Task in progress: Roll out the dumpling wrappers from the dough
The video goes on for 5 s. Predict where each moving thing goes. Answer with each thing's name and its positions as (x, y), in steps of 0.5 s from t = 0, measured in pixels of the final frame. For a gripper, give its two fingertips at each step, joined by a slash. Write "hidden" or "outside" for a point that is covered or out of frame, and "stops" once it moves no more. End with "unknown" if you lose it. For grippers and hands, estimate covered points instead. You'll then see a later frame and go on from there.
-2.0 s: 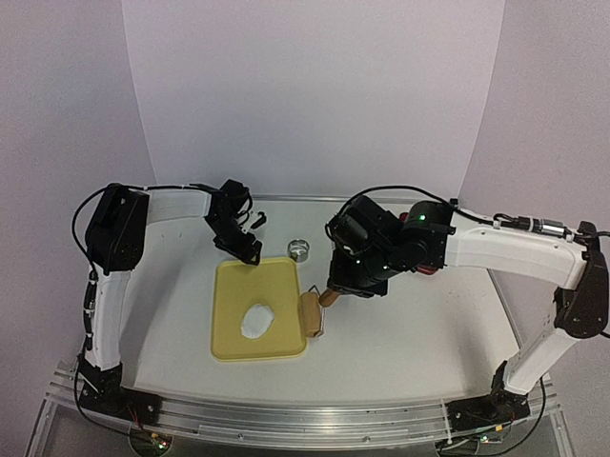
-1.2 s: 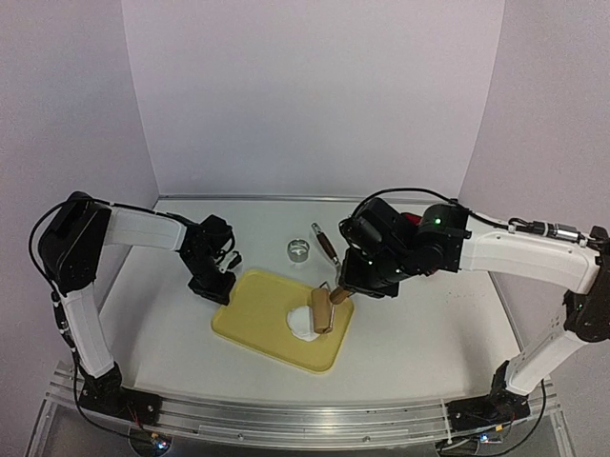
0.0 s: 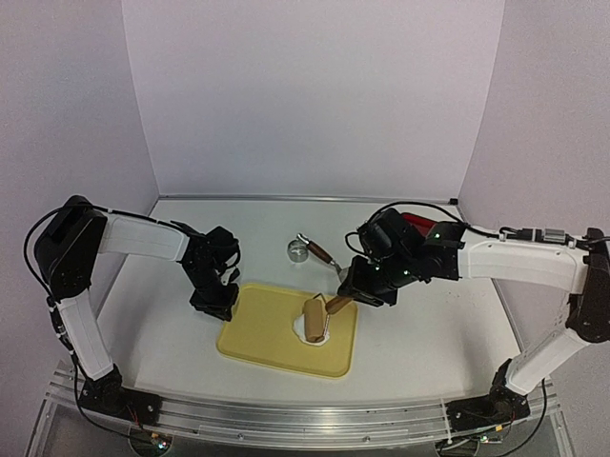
wooden roller: (323, 312) (320, 310) (318, 309) (316, 308) (308, 308) (283, 316) (274, 321) (293, 315) (317, 314) (315, 318) (311, 320)
right gripper: (338, 293)/(349, 301) (334, 288)/(345, 295) (328, 285)/(340, 292) (324, 285)/(336, 290) (316, 283)/(328, 289) (292, 294)/(304, 300) (282, 297)/(294, 303) (300, 290)/(312, 296) (324, 290)/(336, 296) (323, 294)/(335, 300) (319, 296)/(331, 302)

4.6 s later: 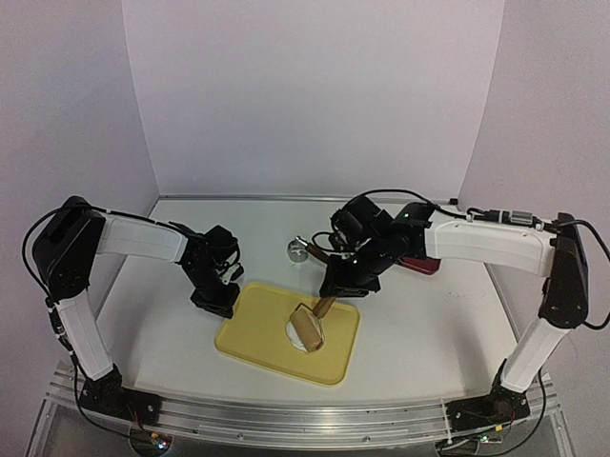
yellow tray: (288, 332) (288, 332) (288, 332) (288, 332) (288, 332) (289, 331) (289, 331) (289, 331) (289, 329) (291, 317) (287, 311)
white dough: (303, 332) (301, 332) (299, 332) (299, 332) (300, 332) (301, 333) (302, 334) (302, 334) (303, 332) (306, 319) (304, 310)
wooden roller: (314, 319) (310, 320) (306, 320) (303, 319) (303, 314) (303, 310) (311, 311) (325, 315) (318, 305) (311, 307) (310, 302)
left gripper: (233, 314)/(230, 318) (233, 314)/(230, 318) (233, 314)/(230, 318) (234, 313)/(231, 317) (237, 309)/(234, 313) (240, 306)/(237, 309) (236, 309)/(227, 314) (226, 320)/(205, 329) (228, 325)/(213, 333) (227, 328)/(221, 331) (224, 329)/(221, 332)
right gripper: (321, 295)/(334, 301) (318, 296)/(330, 302) (314, 297)/(327, 303) (313, 295)/(325, 302) (313, 289)/(325, 296) (313, 284)/(326, 291) (318, 285)/(332, 292) (329, 289)/(342, 295) (323, 279)/(335, 284) (317, 283)/(329, 289) (318, 280)/(330, 286)

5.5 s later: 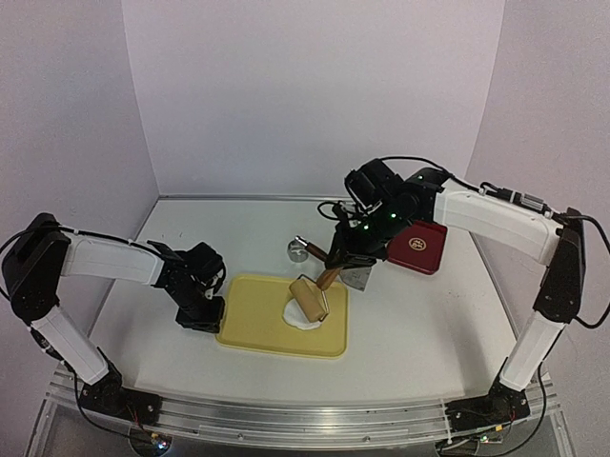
yellow tray: (283, 315) (285, 325) (281, 326) (278, 326) (276, 326) stops
white dough: (303, 313) (306, 322) (301, 323) (295, 324) (292, 324) (289, 324) (286, 325) (284, 325) (282, 325) (285, 325) (287, 325)
wooden roller: (316, 289) (323, 302) (318, 302) (312, 302) (306, 303) (299, 303) (292, 304) (287, 305) (283, 306) (290, 306) (296, 306)
left gripper: (219, 329)/(216, 333) (220, 337)/(217, 341) (217, 339)/(214, 343) (214, 341)/(212, 345) (212, 342)/(209, 346) stops
right gripper: (326, 267)/(338, 273) (332, 280)/(344, 286) (325, 279)/(338, 285) (319, 278)/(332, 284) (313, 279)/(325, 285) (307, 279)/(319, 285) (300, 279)/(312, 286) (294, 280)/(307, 286) (291, 281)/(303, 288) (301, 283)/(312, 290) (310, 282)/(320, 290)

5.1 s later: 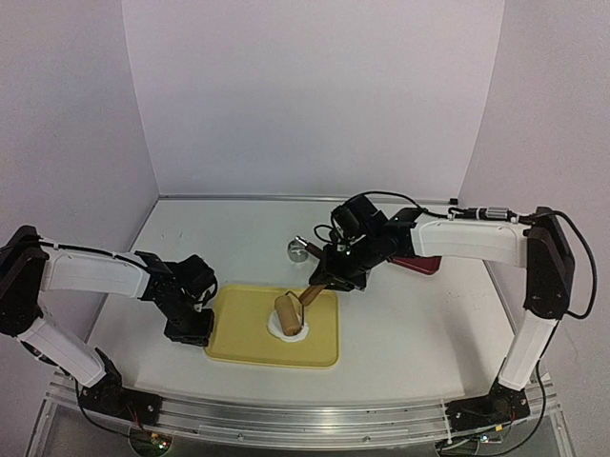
yellow tray: (273, 326) (273, 326) (273, 326) (274, 326) (274, 326) (274, 326) (274, 326) (274, 326) (280, 329) (290, 333) (296, 336)
white dough: (288, 325) (289, 324) (291, 323) (292, 323) (293, 323) (294, 322) (295, 322) (298, 320) (303, 324) (307, 329) (311, 332)
wooden roller: (297, 306) (302, 305) (306, 305) (308, 305) (310, 305) (312, 305) (313, 305) (317, 304) (329, 306) (344, 310) (351, 313)
left gripper: (209, 343)/(206, 347) (209, 343)/(206, 347) (210, 342)/(207, 346) (210, 342)/(207, 346) (210, 341)/(207, 345) (210, 341)/(207, 345) (210, 340)/(207, 344) (210, 340)/(207, 344) (215, 330)/(207, 334) (222, 316)/(208, 321) (231, 309)/(212, 314)
right gripper: (311, 282)/(321, 289) (315, 282)/(325, 289) (318, 283)/(329, 290) (321, 283)/(331, 290) (323, 283)/(333, 290) (325, 283)/(335, 290) (327, 282)/(337, 290) (330, 281)/(340, 289) (341, 282)/(352, 290) (355, 284)/(367, 291) (361, 287)/(373, 294)

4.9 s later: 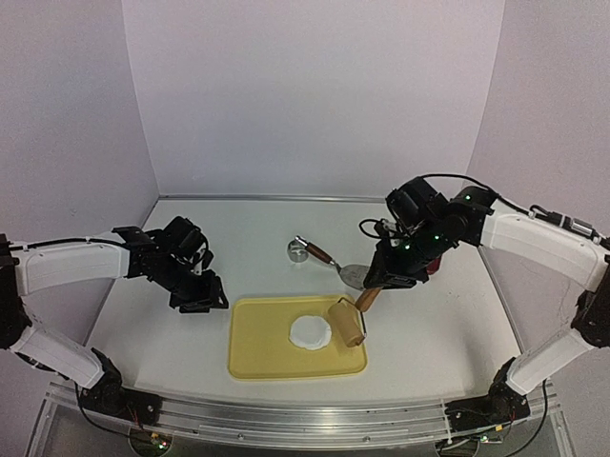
white dough: (311, 332) (311, 332) (311, 331) (306, 331) (305, 331) (301, 331) (297, 330) (300, 330) (302, 328) (303, 328) (306, 325)
wooden roller: (356, 312) (337, 314) (334, 320) (318, 323) (314, 323) (308, 321) (300, 321) (305, 319) (315, 314) (314, 315) (323, 311)
left gripper: (228, 307)/(209, 311) (238, 317)/(220, 322) (232, 330)/(219, 333) (231, 332)/(223, 335) stops
right gripper: (365, 286)/(377, 292) (350, 290)/(361, 298) (346, 297)/(358, 304) (330, 300)/(342, 307) (325, 300)/(336, 308) (317, 297)/(329, 304) (308, 296)/(321, 303) (316, 295)/(327, 302) (324, 290)/(335, 296) (323, 290)/(335, 297) (333, 286)/(344, 293)

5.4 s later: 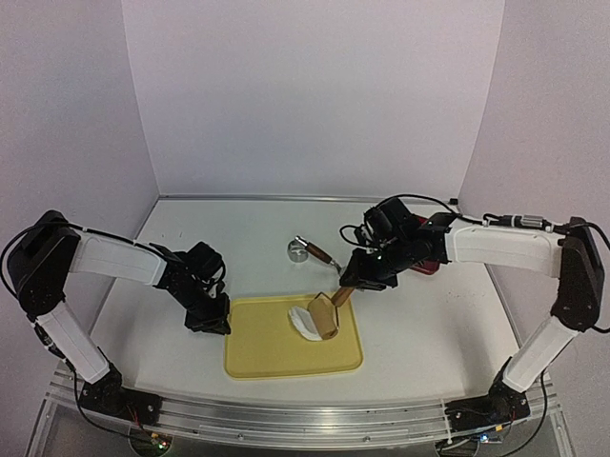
white dough: (309, 323) (304, 324) (300, 326) (295, 326) stops
wooden roller: (331, 308) (322, 309) (315, 309) (308, 311) (288, 324) (289, 324) (310, 317) (319, 316) (311, 315) (303, 315) (296, 315)
left gripper: (231, 331)/(226, 334) (230, 331)/(226, 334) (229, 331)/(226, 334) (227, 332)/(223, 335) (229, 331)/(225, 334) (228, 334)/(223, 337) (226, 337)/(217, 342) (228, 337)/(214, 343) (227, 337)/(216, 341) stops
right gripper: (340, 284)/(352, 290) (327, 285)/(339, 291) (317, 286)/(330, 292) (315, 286)/(327, 292) (297, 299)/(309, 307) (301, 298)/(313, 306) (324, 290)/(335, 299) (333, 292)/(344, 301) (326, 291)/(336, 301) (318, 292)/(328, 301) (309, 292)/(320, 302)

